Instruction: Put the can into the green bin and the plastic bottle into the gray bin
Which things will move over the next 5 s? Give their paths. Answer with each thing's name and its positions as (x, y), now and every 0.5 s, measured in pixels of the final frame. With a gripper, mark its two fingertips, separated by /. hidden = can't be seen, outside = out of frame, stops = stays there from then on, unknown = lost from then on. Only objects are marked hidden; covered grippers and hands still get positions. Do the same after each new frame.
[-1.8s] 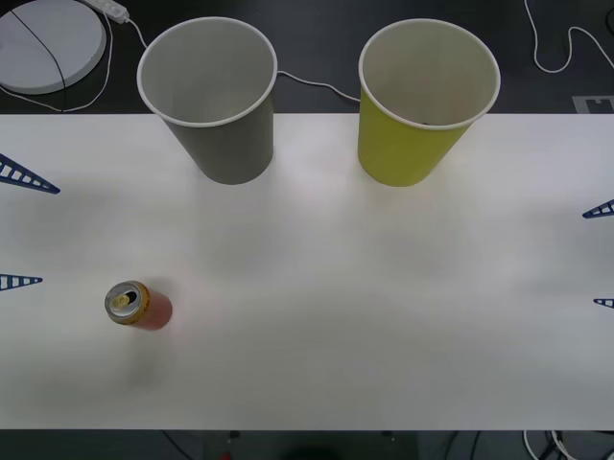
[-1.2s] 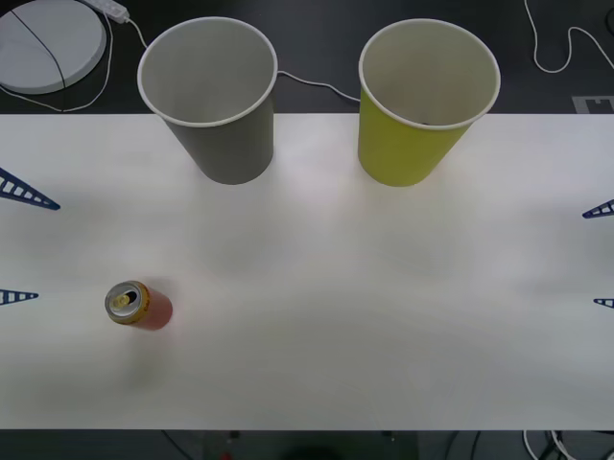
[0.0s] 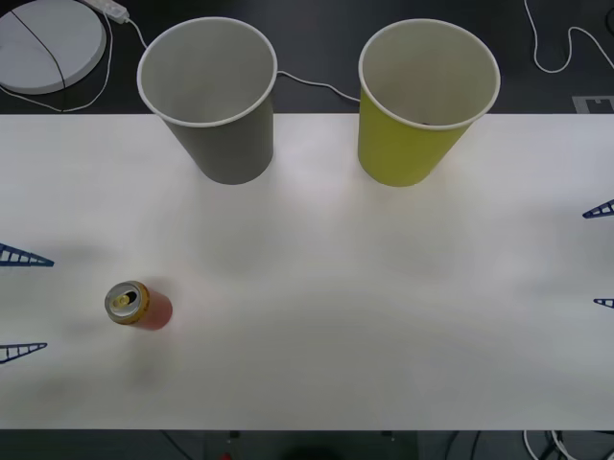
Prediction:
red and gold soda can: (139, 306) (139, 306) (139, 306) (139, 306) (139, 306) (139, 306) (140, 305) (143, 303) (137, 297) (112, 275) (85, 243)
robot's left gripper: (45, 343)/(53, 268) (59, 353)/(60, 283) (83, 354)/(75, 290) (111, 355)/(96, 295) (136, 348)/(117, 291) (162, 335)/(141, 280) (175, 329)/(153, 276) (168, 309)/(161, 293) (164, 302)/(160, 290) (137, 284)/(134, 271) (113, 257)/(112, 244)

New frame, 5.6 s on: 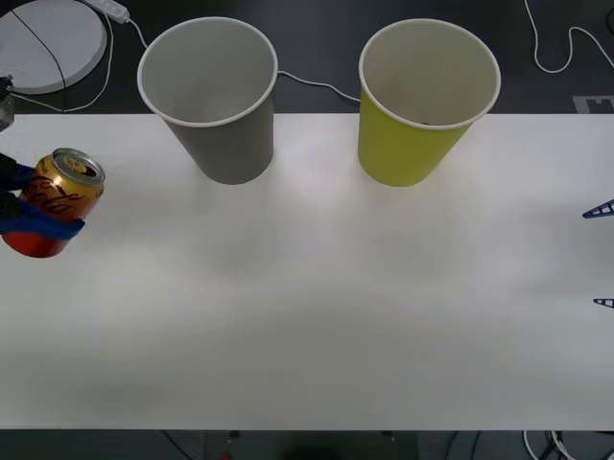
red and gold soda can: (54, 203) (93, 158) (152, 110) (244, 57) (347, 17) (420, 3) (437, 38) (431, 93) (414, 119) (408, 123) (408, 123)
robot's left gripper: (86, 220)/(83, 206) (107, 172)/(103, 158) (170, 135)/(166, 119) (259, 85)/(254, 69) (364, 38)/(355, 24) (448, 7)/outside (473, 0)/outside (494, 14)/outside outside outside (184, 60)/outside

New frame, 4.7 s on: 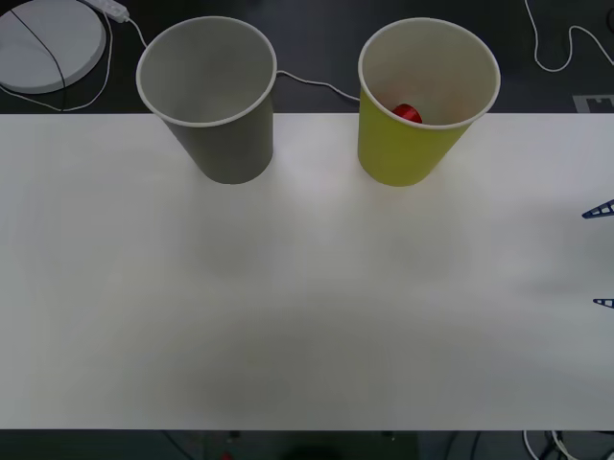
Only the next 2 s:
robot's left gripper: (255, 1)/outside (160, 87)/(151, 21) (118, 163)/(121, 82) (94, 215)/(108, 132) (65, 265)/(85, 181)

